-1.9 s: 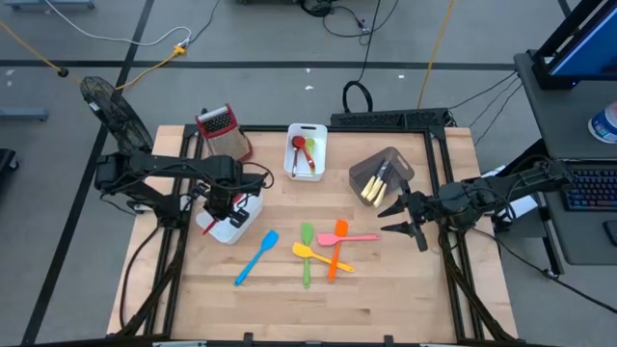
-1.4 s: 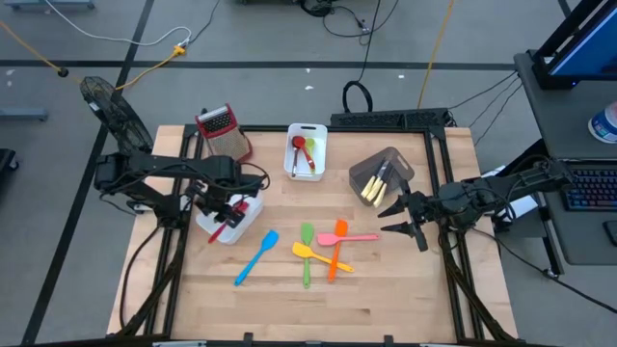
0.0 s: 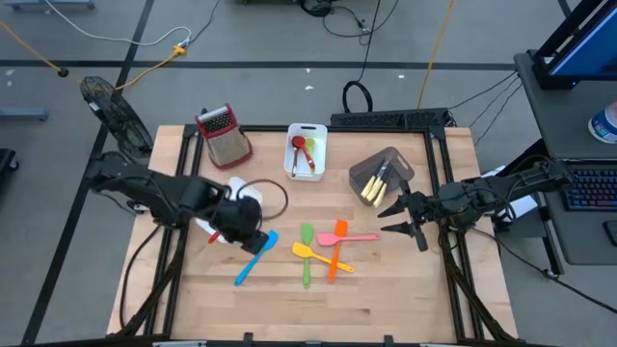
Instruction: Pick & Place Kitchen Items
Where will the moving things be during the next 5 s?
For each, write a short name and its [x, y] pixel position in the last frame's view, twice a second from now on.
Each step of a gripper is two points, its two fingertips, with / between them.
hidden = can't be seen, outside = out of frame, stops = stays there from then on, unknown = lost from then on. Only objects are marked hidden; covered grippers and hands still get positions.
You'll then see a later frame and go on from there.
blue spatula: [257, 256] [257, 256] [257, 256] [257, 256] [258, 257] [258, 259] [264, 262] [269, 264] [273, 266] stops
robot's left gripper: [249, 242]/[258, 248] [259, 258]/[268, 267] [252, 262]/[261, 271] [246, 263]/[255, 272] [240, 266]/[249, 275] [247, 275]/[255, 284] [252, 279]/[252, 280] [254, 279]/[255, 279] [266, 281]/[267, 282] [265, 280]/[266, 281] [277, 267]/[277, 267]

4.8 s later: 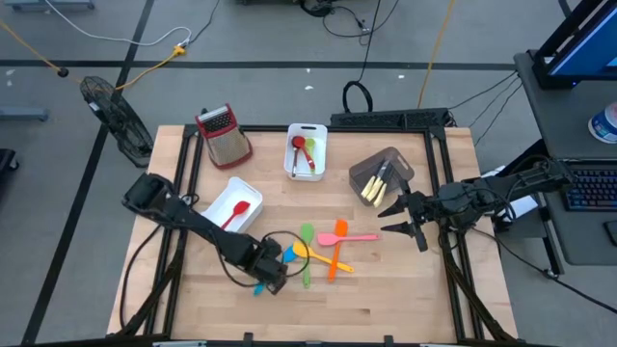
blue spatula: [276, 268] [276, 268] [276, 268] [276, 268] [275, 267] [272, 269] [267, 270] stops
robot's left gripper: [268, 274]/[268, 274] [286, 262]/[290, 266] [281, 260]/[288, 269] [278, 265]/[279, 266] [272, 265]/[272, 265] [265, 269]/[265, 269] [250, 274]/[250, 274] [252, 266]/[257, 269] [278, 256]/[288, 264] [272, 258]/[282, 268] [272, 261]/[272, 262]

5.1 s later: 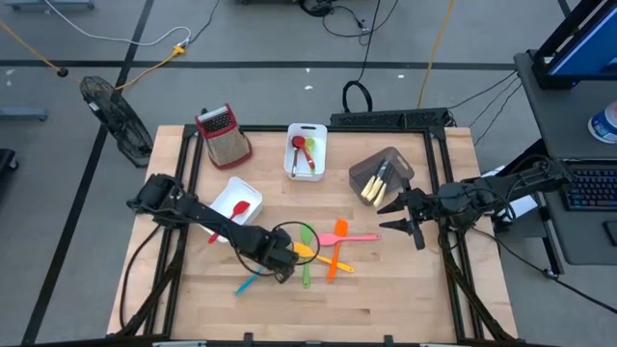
blue spatula: [261, 269] [231, 246] [224, 230] [224, 215] [224, 211] [226, 217] stops
robot's left gripper: [271, 262]/[271, 263] [251, 233]/[251, 234] [228, 207]/[228, 208] [230, 203]/[230, 203] [227, 207]/[228, 208] [226, 203]/[231, 208] [229, 193]/[235, 198] [269, 213]/[275, 217] [293, 225]/[296, 233] [291, 229]/[294, 236] [270, 218]/[273, 224]
robot's right gripper: [380, 225]/[378, 214] [380, 225]/[378, 214] [380, 225]/[378, 214] [380, 225]/[378, 214] [380, 225]/[378, 214] [380, 225]/[378, 214] [380, 225]/[378, 214] [380, 225]/[378, 214] [378, 226]/[376, 216] [366, 240]/[363, 229] [359, 248]/[357, 237]

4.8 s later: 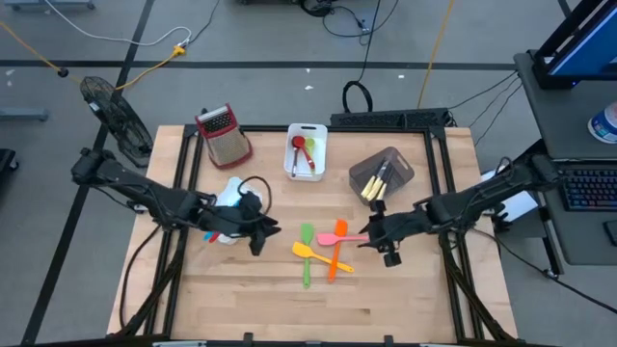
pink spatula: [345, 238] [345, 238] [345, 238] [345, 238] [344, 239] [335, 231] [321, 221] [315, 216] [313, 213] [312, 209] [310, 208]
robot's left gripper: [280, 224]/[283, 230] [264, 213]/[266, 220] [262, 212]/[264, 219] [262, 213]/[264, 219] [262, 213]/[264, 219] [262, 212]/[263, 220] [268, 210]/[269, 217] [294, 216]/[292, 224] [305, 213]/[303, 219] [310, 208]/[307, 217] [316, 205]/[313, 214]
robot's right gripper: [362, 246]/[360, 235] [353, 248]/[351, 238] [355, 249]/[352, 234] [358, 248]/[356, 236] [355, 243]/[355, 241] [350, 237]/[350, 235] [320, 229]/[319, 227] [317, 233]/[316, 232] [318, 226]/[317, 226] [318, 222]/[317, 222] [315, 222]/[314, 221]

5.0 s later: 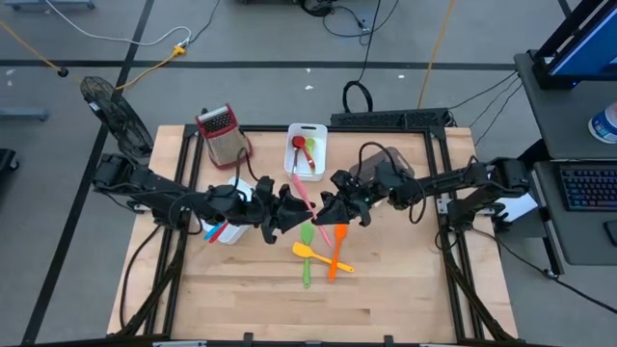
pink spatula: [310, 208] [308, 208] [308, 211] [272, 211] [216, 207] [222, 206] [221, 209] [216, 219] [226, 217] [230, 217] [231, 217]
robot's left gripper: [316, 205]/[313, 214] [318, 208]/[316, 211] [320, 214]/[320, 214] [283, 213]/[283, 213] [223, 204]/[223, 205] [222, 210]/[223, 210] [224, 215]/[224, 215] [217, 220]/[217, 220] [219, 215]/[222, 218] [216, 212]/[222, 218] [225, 192]/[232, 197]
robot's right gripper: [315, 222]/[314, 221] [311, 219]/[310, 219] [310, 223]/[307, 220] [319, 240]/[316, 235] stops

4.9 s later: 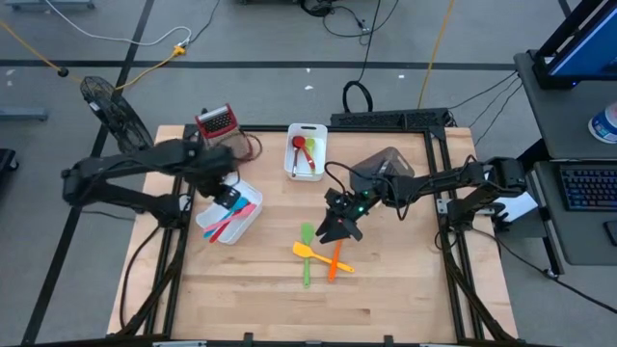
orange spatula: [337, 249] [337, 249] [337, 249] [337, 249] [337, 249] [337, 249] [337, 249] [337, 249] [337, 245] [332, 235] [312, 213]
robot's left gripper: [219, 198]/[226, 203] [241, 174]/[244, 180] [240, 185]/[243, 194] [237, 196]/[239, 204] [231, 195]/[231, 203] [231, 196]/[231, 203] [231, 197]/[231, 205] [231, 199]/[231, 207] [231, 198]/[231, 206] [231, 200]/[231, 208] [236, 209]/[234, 216]
robot's right gripper: [320, 242]/[316, 235] [321, 244]/[317, 238] [316, 240]/[314, 234] [329, 249]/[329, 240] [342, 253]/[348, 247] [338, 252]/[347, 250] [332, 252]/[342, 252] [330, 252]/[340, 251] [337, 240]/[339, 240] [331, 237]/[332, 237] [307, 214]/[307, 214]

